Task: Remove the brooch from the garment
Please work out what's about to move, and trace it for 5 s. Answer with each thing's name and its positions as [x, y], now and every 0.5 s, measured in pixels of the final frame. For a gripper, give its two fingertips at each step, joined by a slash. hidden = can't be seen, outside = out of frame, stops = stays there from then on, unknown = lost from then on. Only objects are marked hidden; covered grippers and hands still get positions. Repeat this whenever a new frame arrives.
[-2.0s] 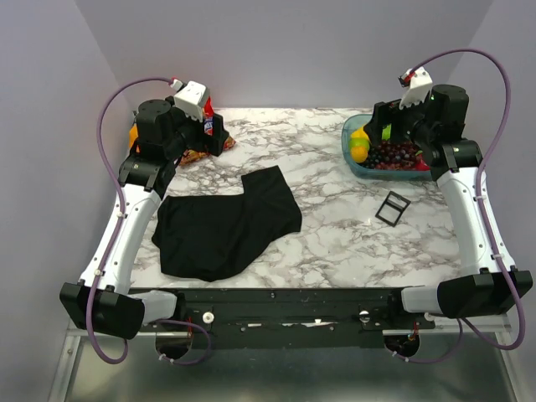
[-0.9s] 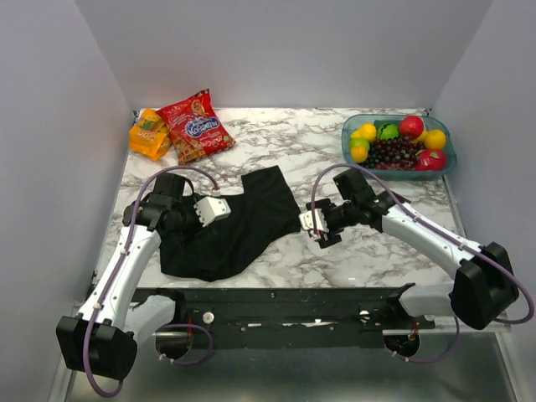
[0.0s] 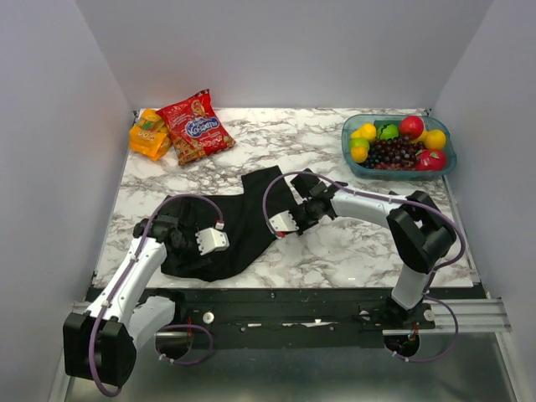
black garment: [228, 226] [229, 225] [229, 218] [228, 214] [234, 199] [237, 194] [235, 193] [207, 211] [214, 213] [215, 211] [235, 209]
leaf-shaped brooch: hidden hidden [228, 265] [224, 253] [218, 219] [217, 211] [216, 210] [201, 221] [210, 220] [209, 223] [234, 223]
robot's left gripper: [185, 250]/[189, 269] [193, 254]/[193, 254] [214, 206]/[214, 206] [217, 190]/[217, 190] [221, 162]/[221, 162] [213, 162]/[213, 162] [203, 164]/[203, 164] [195, 169]/[195, 169] [194, 168]/[194, 168] [194, 172]/[194, 172] [184, 180]/[184, 180]
robot's right gripper: [296, 224]/[296, 224] [314, 204]/[314, 204] [317, 190]/[317, 184] [285, 231]/[278, 211] [255, 229]/[251, 210] [254, 228]/[252, 215] [265, 212]/[265, 212] [275, 212]/[273, 196] [252, 254]/[247, 234] [236, 245]/[236, 239] [272, 188]/[272, 188]

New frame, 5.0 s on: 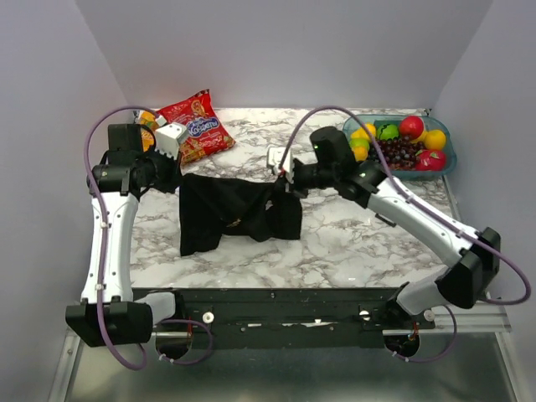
black garment: [235, 209] [243, 199] [251, 198] [251, 198] [251, 198] [256, 198] [260, 199] [260, 199] [262, 190] [251, 140] [261, 119]
leaf-shaped brooch: [234, 223] [248, 209] [244, 191] [244, 191] [244, 191] [262, 184] [275, 185] [275, 184] hidden hidden hidden
robot's left gripper: [184, 180]/[184, 180] [193, 164]/[193, 164] [187, 161]/[198, 165] [187, 213]/[196, 219] [186, 215]/[195, 221] [197, 213]/[204, 218] [224, 222]/[229, 227] [222, 230]/[227, 238] [219, 228]/[219, 228] [168, 72]/[168, 72] [146, 106]/[146, 106]
robot's right gripper: [272, 188]/[272, 188] [307, 173]/[307, 173] [305, 170]/[310, 162] [271, 228]/[267, 216] [255, 238]/[253, 235] [279, 194]/[279, 194] [296, 189]/[296, 189] [298, 184]/[298, 184] [300, 169]/[300, 169] [322, 67]/[322, 67] [347, 65]/[347, 65]

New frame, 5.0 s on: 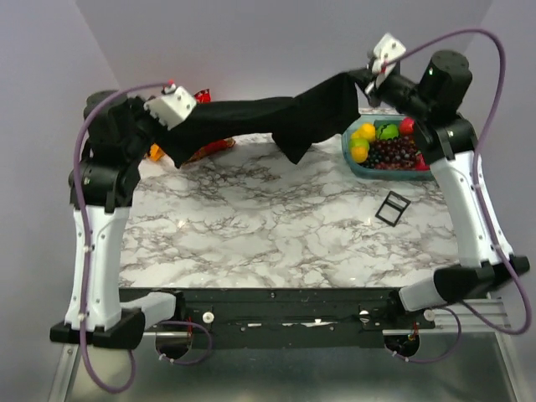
black garment: [261, 119] [262, 199] [255, 213] stops
robot's left gripper: [147, 113]/[147, 113] [179, 232]/[180, 234] [210, 204]/[217, 212] [230, 206]/[238, 208] stops
robot's right gripper: [347, 73]/[347, 73] [338, 228]/[338, 220] [317, 213]/[316, 203] [292, 229]/[289, 216] [290, 235]/[287, 223] [293, 227]/[291, 216] [287, 223]/[285, 212] [292, 225]/[291, 213] [295, 227]/[294, 215] [296, 226]/[296, 215] [298, 212]/[298, 206]

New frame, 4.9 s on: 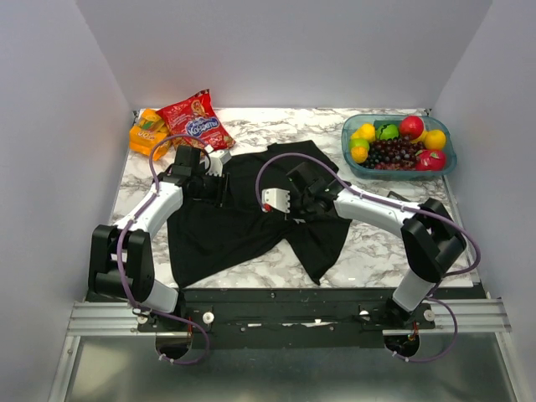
leaf-shaped brooch: [299, 219] [299, 219] hidden hidden hidden hidden hidden [291, 216] [292, 215] [295, 217] [281, 229]
robot's left gripper: [230, 204]/[237, 206] [230, 205]/[237, 206] [229, 206]/[236, 208] [229, 206]/[236, 208] [233, 206]/[239, 208] [263, 199]/[267, 199] [290, 201]/[291, 197] [285, 213]/[288, 209] [293, 212]/[295, 209] [296, 213]/[296, 213] [279, 229]/[279, 229]
robot's right gripper: [298, 214]/[298, 207] [301, 215]/[301, 208] [306, 224]/[303, 214] [298, 212]/[296, 204] [292, 210]/[291, 206] [298, 215]/[298, 215] [299, 222]/[299, 222] [295, 216]/[295, 216] [295, 214]/[295, 214] [298, 218]/[298, 218] [297, 220]/[299, 209]

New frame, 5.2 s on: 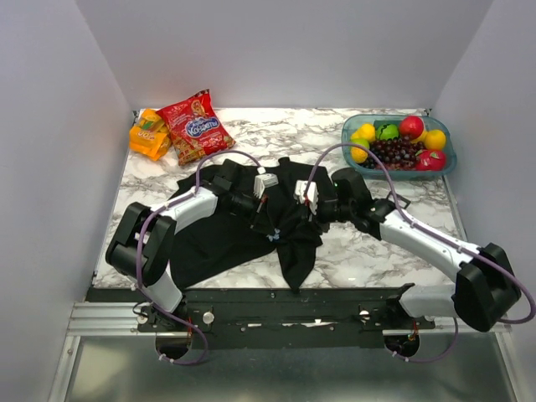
leaf-shaped brooch: [273, 235] [280, 229] [281, 229] [281, 229] [281, 229] [281, 229] [280, 227] [281, 229] [287, 243] [295, 240] [296, 236]
robot's left gripper: [275, 233]/[275, 233] [281, 227]/[281, 227] [282, 227]/[282, 227] [282, 227]/[282, 227] [282, 227]/[282, 227] [282, 226]/[282, 226] [282, 222]/[282, 222] [273, 216]/[277, 218] [271, 217]/[275, 218] [282, 218]/[285, 220] [288, 229]/[292, 234]
robot's right gripper: [296, 228]/[297, 219] [286, 238]/[286, 234] [288, 229]/[288, 225] [286, 226]/[286, 223] [286, 227]/[286, 224] [285, 226]/[284, 223] [283, 224]/[283, 224] [287, 227]/[287, 227] [292, 239]/[292, 239] [300, 235]/[300, 235] [301, 232]/[301, 232]

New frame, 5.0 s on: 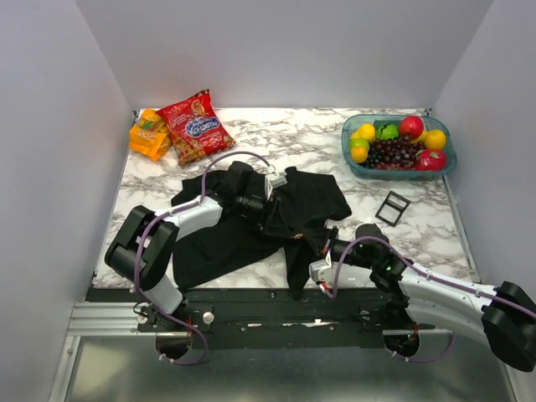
leaf-shaped brooch: [296, 236] [295, 240] [294, 243] [290, 245] [289, 245] [289, 245] [291, 244] [288, 227] [281, 203] [272, 205] [271, 203]
robot's left gripper: [288, 228]/[291, 234] [296, 227]/[297, 229] [300, 228]/[300, 228] [302, 225]/[302, 225] [279, 222]/[281, 228] [288, 232]/[289, 239] [294, 238]/[294, 238] [289, 227]/[289, 227] [279, 199]/[279, 199] [271, 201]/[271, 201] [270, 201]/[270, 201]
robot's right gripper: [301, 232]/[301, 232] [301, 236]/[301, 236] [299, 239]/[299, 239] [293, 241]/[293, 241] [293, 240]/[293, 240] [293, 240]/[293, 240] [296, 240]/[296, 238] [303, 215]/[307, 204] [301, 194]/[308, 192] [277, 202]/[283, 204] [270, 194]/[277, 197]

